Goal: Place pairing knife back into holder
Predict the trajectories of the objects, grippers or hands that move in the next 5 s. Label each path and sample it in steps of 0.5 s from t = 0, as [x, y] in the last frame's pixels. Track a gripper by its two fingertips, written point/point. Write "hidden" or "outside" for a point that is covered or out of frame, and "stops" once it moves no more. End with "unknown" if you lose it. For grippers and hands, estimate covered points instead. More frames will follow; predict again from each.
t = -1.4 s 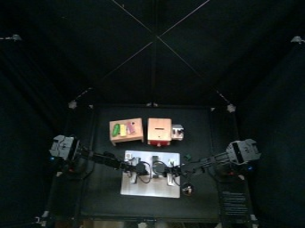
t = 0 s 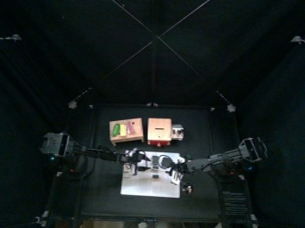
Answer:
robot's right gripper: [169, 175]/[169, 172] [176, 164]/[178, 161] [187, 154]/[190, 153] [188, 149]/[191, 148] [186, 145]/[190, 144] [185, 144]/[188, 144] [185, 144]/[188, 143] [185, 144]/[188, 144] [184, 143]/[188, 143] [184, 142]/[186, 142] [181, 141]/[184, 140]

